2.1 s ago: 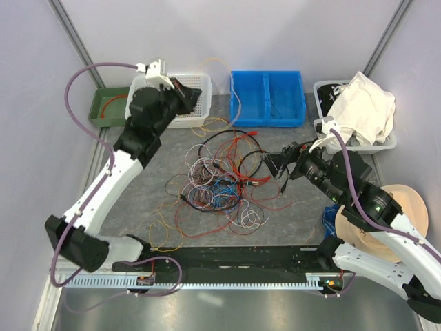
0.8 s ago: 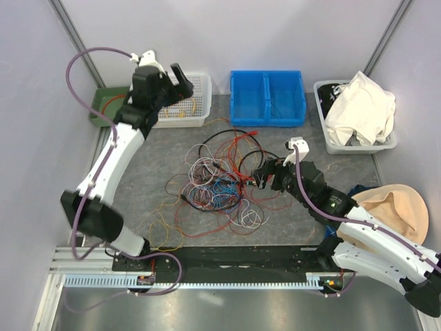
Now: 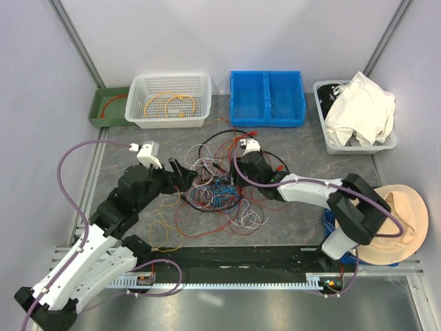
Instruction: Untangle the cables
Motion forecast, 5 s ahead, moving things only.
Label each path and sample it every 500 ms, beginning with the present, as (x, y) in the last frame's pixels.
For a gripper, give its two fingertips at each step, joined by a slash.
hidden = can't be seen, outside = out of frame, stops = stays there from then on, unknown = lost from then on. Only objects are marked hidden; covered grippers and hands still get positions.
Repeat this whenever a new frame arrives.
thin blue wire: (223, 192) (222, 180) (225, 175) (230, 175) (229, 158) (227, 136) (234, 124) (236, 119) (216, 114) (180, 105) (140, 127)
thin blue wire: (222, 195) (222, 193) (222, 193) (223, 193) (227, 196) (232, 199) (234, 200) (235, 200) (247, 203) (269, 210) (282, 161)
robot's left gripper: (176, 173)/(196, 172) (174, 172)/(194, 171) (187, 152)/(201, 160) (212, 148)/(222, 166) (246, 149)/(252, 168) (244, 115)/(244, 115) (244, 97)/(244, 97) (244, 98)/(244, 98) (237, 96)/(237, 96) (165, 74)/(165, 74) (144, 106)/(144, 106)
robot's right gripper: (229, 176)/(241, 174) (228, 149)/(228, 149) (241, 130)/(241, 130) (243, 135)/(243, 135) (242, 139)/(242, 139) (272, 146)/(289, 140) (247, 175)/(261, 167) (232, 169)/(245, 158) (232, 164)/(232, 164) (262, 164)/(262, 164) (280, 125)/(280, 125)

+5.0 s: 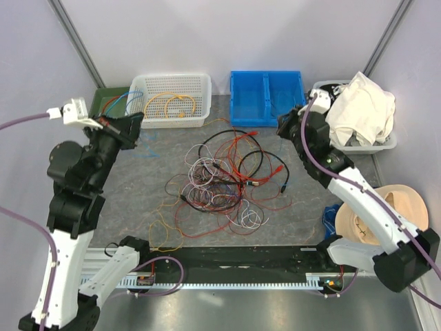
thin blue wire: (136, 129) (160, 153) (163, 154) (175, 157) (179, 157) (185, 158) (197, 161) (214, 168) (221, 156) (269, 91) (269, 77)
thin blue wire: (283, 157) (300, 104) (283, 90) (282, 101) (281, 105) stops
robot's left gripper: (142, 111)/(142, 111) (160, 144)/(160, 144) (168, 152)/(168, 152) (176, 157)/(176, 157) (180, 155)/(180, 155) (185, 151)/(185, 151) (201, 153)/(201, 153) (217, 166)/(217, 166) (213, 166)/(216, 165) (180, 165)/(198, 161) (175, 167)/(195, 164)
robot's right gripper: (281, 117)/(281, 117) (294, 66)/(294, 66) (292, 47)/(292, 47) (278, 52)/(292, 58) (274, 77)/(293, 86) (243, 105)/(260, 108) (207, 172)/(218, 161) (204, 154)/(218, 144) (216, 145)/(216, 145) (264, 76)/(264, 76) (274, 58)/(274, 58)

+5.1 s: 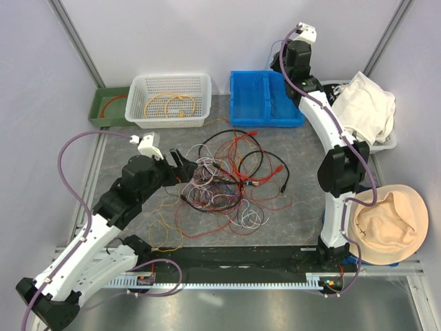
thin blue wire: (269, 74) (277, 93) (279, 102) (283, 105) stops
red ethernet cable: (249, 161) (249, 161) (249, 161) (249, 161) (249, 161) (249, 161) (249, 161) (249, 161) (249, 161) (253, 159) (259, 155)
thick black cable: (234, 170) (234, 170) (234, 170) (234, 170) (234, 170) (234, 170) (234, 170) (234, 170) (234, 170) (238, 169) (246, 168)
tangle of thin red and white wires: (222, 190) (222, 190) (222, 190) (222, 190) (222, 190) (222, 190) (222, 190) (222, 190) (222, 190) (226, 190) (236, 191)
robot's left gripper: (175, 167)/(196, 164) (179, 170)/(200, 167) (180, 171)/(201, 168) (180, 170)/(201, 168) (181, 171)/(201, 168) (188, 179)/(207, 175) (174, 168)/(194, 162) (175, 181)/(196, 176) (165, 177)/(185, 168) (159, 184)/(180, 173) (149, 173)/(170, 161)
robot's right gripper: (278, 56)/(278, 56) (283, 67)/(283, 67) (292, 83)/(294, 84) (284, 85)/(302, 93) (251, 94)/(271, 100) (235, 179)/(254, 175) (231, 173)/(247, 169) (225, 171)/(241, 166) (204, 199)/(218, 190) (213, 191)/(216, 190) (236, 195)/(236, 195)

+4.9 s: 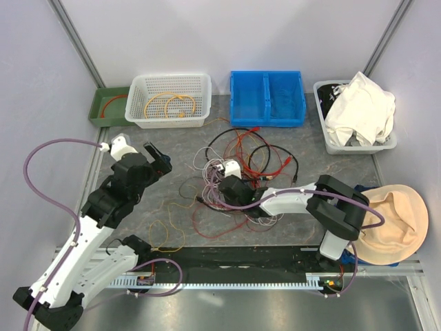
red ethernet cable: (258, 155) (263, 155) (263, 155) (264, 157) (261, 139) (255, 124) (249, 141) (247, 150) (241, 154) (208, 145) (120, 114)
tangle of thin red and white wires: (234, 190) (243, 192) stops
robot's left gripper: (147, 171)/(168, 158) (162, 188)/(183, 177) (169, 187)/(189, 177) (170, 190)/(190, 180) (176, 179)/(194, 170) (192, 151)/(204, 150) (203, 150)/(216, 148) (220, 144)/(226, 154) (238, 158)/(242, 172) (236, 156)/(236, 156) (142, 103)/(142, 103)
robot's right gripper: (229, 193)/(229, 193) (235, 193)/(245, 190) (251, 162)/(264, 161) (249, 163)/(250, 163) (244, 109)/(244, 109) (238, 121)/(238, 121) (240, 133)/(240, 133) (238, 143)/(238, 143) (225, 144)/(225, 144) (226, 147)/(239, 145) (253, 165)/(270, 163)

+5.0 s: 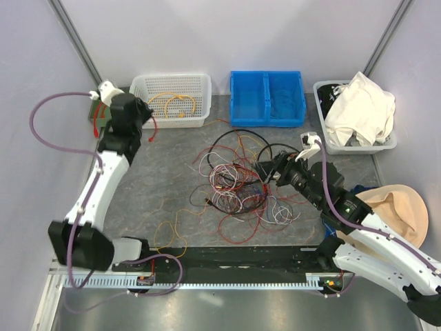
red ethernet cable: (123, 116) (101, 99) (83, 85) (85, 86) (96, 92) (107, 97) (107, 102) stops
robot's left gripper: (146, 105)/(146, 105) (123, 84)/(123, 84) (101, 69)/(101, 69) (105, 81)/(105, 81) (117, 84)/(117, 84) (121, 84)/(128, 80) (110, 85)/(125, 70) (110, 95)/(126, 82) (117, 115)/(134, 102) (118, 107)/(129, 98) (123, 107)/(126, 105)
robot's right gripper: (253, 163)/(270, 161) (257, 174)/(274, 171) (257, 179)/(275, 177) (259, 177)/(276, 175) (255, 180)/(272, 178) (254, 180)/(271, 178) (255, 177)/(271, 176) (256, 179)/(272, 177) (260, 179)/(275, 177) (258, 182)/(274, 180) (255, 182)/(271, 180)

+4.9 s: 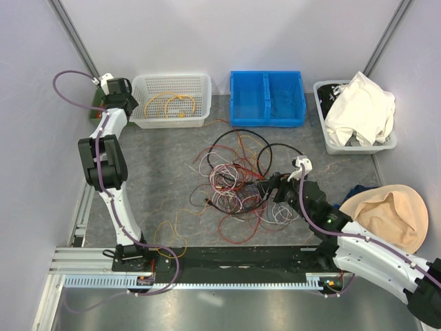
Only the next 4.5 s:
red ethernet cable: (107, 102) (114, 110) (113, 102) (111, 90) (112, 96) (112, 98) (111, 95) hidden (110, 92) (110, 92)
robot's left gripper: (122, 110)/(131, 104) (122, 105)/(122, 105) (112, 88)/(112, 88) (100, 65)/(100, 65) (109, 81)/(109, 81) (106, 93)/(109, 88) (103, 106)/(115, 90) (95, 87)/(108, 68) (179, 132)/(200, 125) (197, 188)/(218, 186)

